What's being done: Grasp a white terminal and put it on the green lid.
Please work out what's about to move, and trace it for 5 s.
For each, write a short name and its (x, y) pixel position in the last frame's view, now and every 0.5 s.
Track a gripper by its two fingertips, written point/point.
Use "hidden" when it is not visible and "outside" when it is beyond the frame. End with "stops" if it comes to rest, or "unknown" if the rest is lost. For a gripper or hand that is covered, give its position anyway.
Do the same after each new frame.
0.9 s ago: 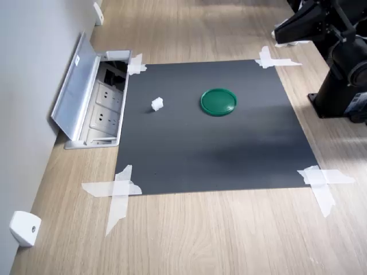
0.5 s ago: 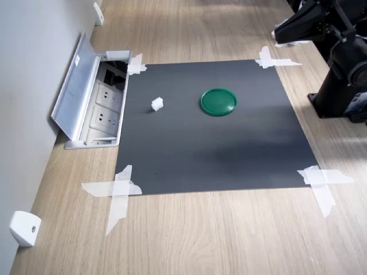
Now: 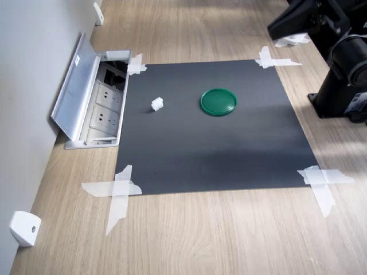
black robot gripper: (268, 31)/(271, 36) (235, 15)/(239, 20) (203, 18)/(213, 27) (171, 21)/(188, 35) (146, 29)/(167, 46) (145, 57)/(167, 73) (145, 76)/(167, 91) (146, 89)/(167, 103) (146, 97)/(166, 110) (148, 102)/(166, 114) (151, 100)/(159, 106)

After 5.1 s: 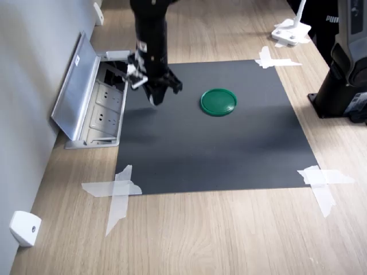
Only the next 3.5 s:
white terminal: (154, 98) (190, 69) (215, 84) (220, 96) (220, 100) stops
black robot gripper: (151, 100)/(157, 104) (187, 72)/(194, 76) (211, 87)/(219, 90) (215, 94)/(225, 98) (209, 90)/(224, 97) (217, 53)/(225, 59) (245, 7)/(248, 10) (270, 34)/(272, 38)

